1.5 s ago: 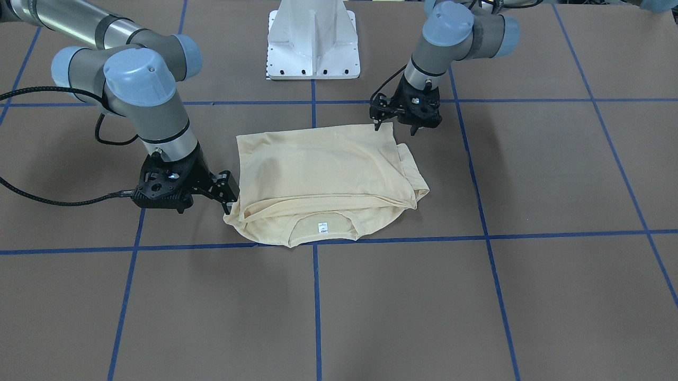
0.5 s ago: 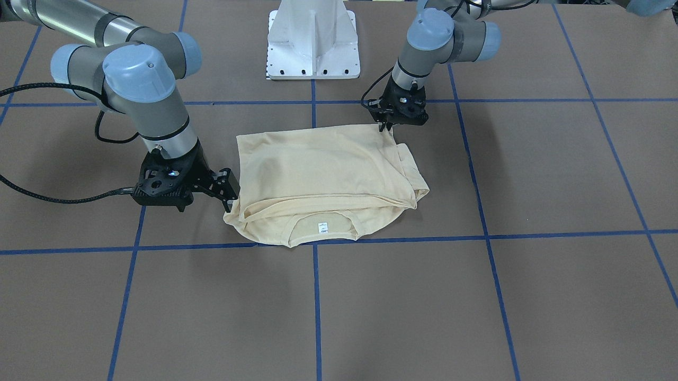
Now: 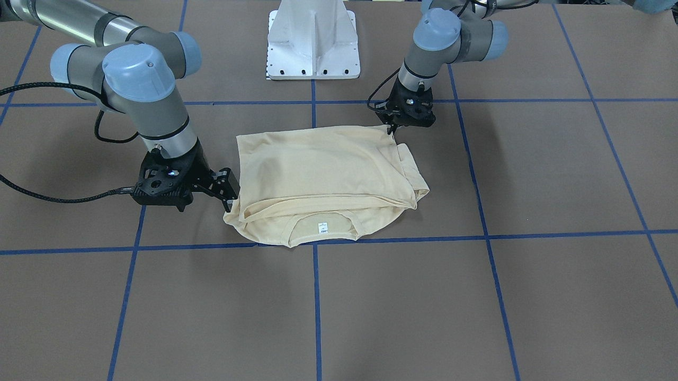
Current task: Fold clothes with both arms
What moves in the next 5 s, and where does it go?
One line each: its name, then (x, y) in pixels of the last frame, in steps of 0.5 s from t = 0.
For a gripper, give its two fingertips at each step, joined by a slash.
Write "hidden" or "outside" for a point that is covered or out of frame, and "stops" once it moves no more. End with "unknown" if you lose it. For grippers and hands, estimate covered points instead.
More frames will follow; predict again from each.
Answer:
cream T-shirt: (326, 183) (340, 202) (353, 220) (367, 238) (375, 242) stops
robot's left gripper: (391, 133)/(390, 133) (428, 168)/(427, 168) (458, 245)/(458, 245) (444, 302)/(443, 302) (492, 307)/(471, 302) (529, 283)/(485, 271) stops
robot's right gripper: (228, 210)/(186, 209) (229, 209)/(187, 208) (230, 208)/(188, 208) (231, 208)/(189, 207) (248, 206)/(205, 206) (316, 201)/(275, 199) (365, 194)/(327, 192) (360, 194)/(328, 196) (354, 193)/(328, 197) (349, 193)/(328, 197) (339, 194)/(331, 195)

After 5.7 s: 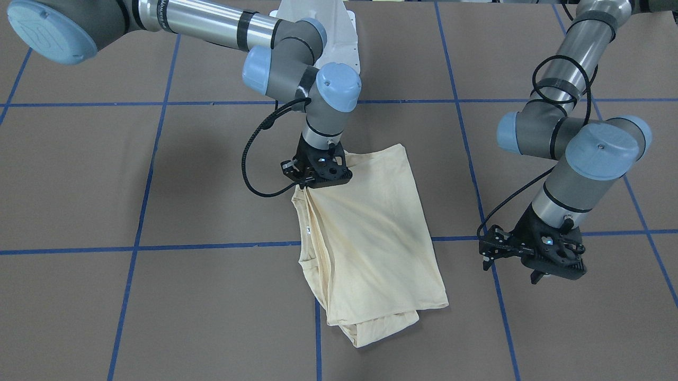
robot's left gripper: (530, 280)/(486, 267) (530, 279)/(486, 267) (506, 257)/(464, 247) (448, 184)/(414, 176) (421, 154)/(390, 151) (408, 153)/(383, 153) (403, 153)/(385, 153) (393, 153)/(393, 153) stops
robot's right gripper: (302, 187)/(302, 187) (304, 189)/(277, 193) (302, 207)/(262, 212) (266, 208)/(224, 213) (250, 209)/(207, 213) (249, 209)/(207, 213) (249, 208)/(207, 212) (254, 205)/(212, 209) (282, 190)/(243, 189) (311, 179)/(279, 174) (310, 191)/(288, 188)

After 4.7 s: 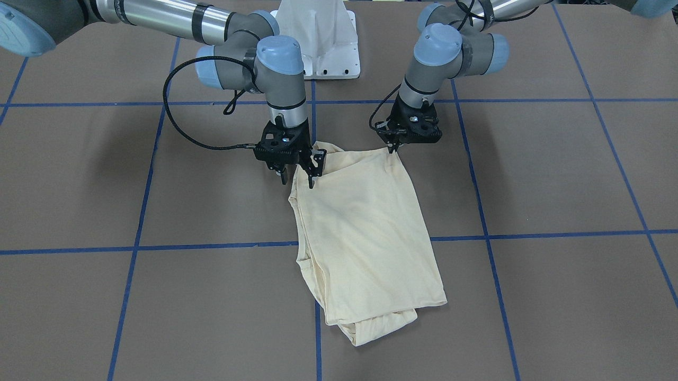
robot's right gripper: (311, 186)/(286, 183) (308, 192)/(291, 190) (303, 190)/(296, 189) (304, 189)/(293, 187) (301, 188)/(292, 188) (296, 187)/(294, 187) (297, 185)/(297, 185) (297, 180)/(297, 180) (295, 185)/(292, 185) (305, 187)/(283, 186) (307, 187)/(281, 186)

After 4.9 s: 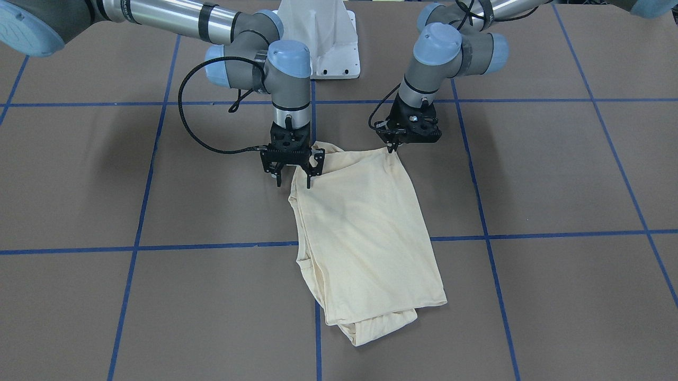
cream T-shirt: (366, 240) (366, 240) (365, 240) (364, 239) (354, 221) (335, 186) (326, 174) (326, 177) (325, 181) (326, 187) (327, 195)
robot's left gripper: (392, 151)/(391, 151) (392, 151)/(391, 151) (392, 151)/(391, 151) (392, 152)/(391, 152) (389, 148)/(388, 148) (372, 111)/(372, 111) (360, 64)/(359, 64) (366, 82)/(365, 82) (375, 116)/(374, 116) (370, 142)/(369, 142) (384, 175)/(384, 175)
robot's right gripper: (308, 187)/(280, 185) (308, 191)/(285, 190) (308, 193)/(295, 193) (301, 191)/(298, 191) (299, 182)/(297, 182) (284, 134)/(283, 134) (280, 99)/(279, 99) (271, 119)/(270, 119) (273, 149)/(271, 149) (285, 182)/(284, 182) (283, 204)/(281, 204)

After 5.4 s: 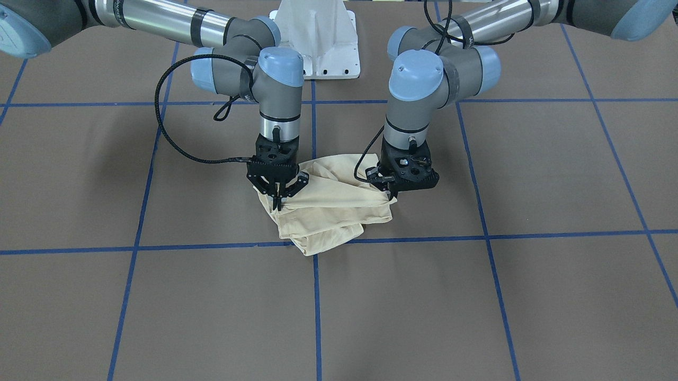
cream T-shirt: (328, 201) (328, 201) (328, 201) (328, 201) (328, 201) (326, 206) (319, 217) stops
robot's left gripper: (393, 199)/(392, 199) (417, 206)/(390, 207) (465, 207)/(426, 198) (479, 209)/(440, 198) stops
robot's right gripper: (278, 210)/(276, 210) (290, 213)/(263, 210) (324, 188)/(284, 187) (349, 158)/(316, 155) (355, 163)/(331, 161) (339, 172)/(338, 172) (328, 195)/(327, 195) (327, 201)/(324, 201) (343, 190)/(316, 192) (340, 184)/(322, 186) (329, 190)/(329, 190)

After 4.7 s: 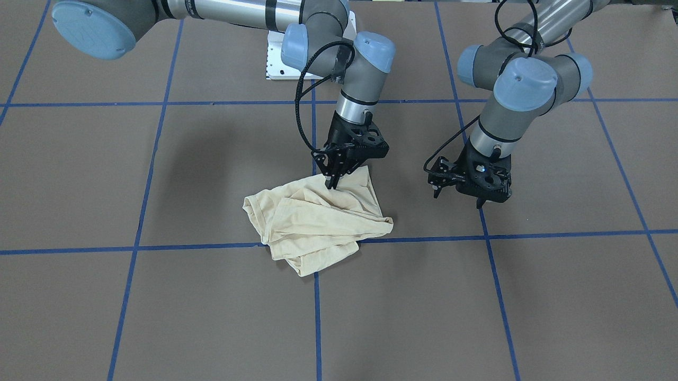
robot's left gripper: (476, 206)/(437, 196) (476, 205)/(437, 195) (476, 205)/(437, 195) (476, 205)/(437, 195) (476, 205)/(437, 196) (476, 205)/(437, 195) (475, 204)/(436, 194) (476, 203)/(437, 194) (475, 202)/(436, 192) (486, 184)/(447, 173) (550, 160)/(504, 147)
robot's right gripper: (334, 187)/(326, 188) (329, 193)/(329, 193) (331, 198)/(330, 198) (336, 197)/(313, 200) (325, 199)/(308, 201) (310, 211)/(310, 211) (305, 247)/(304, 247) (312, 264)/(311, 264) (332, 263)/(300, 270) (297, 246)/(249, 252) (173, 207)/(118, 217)

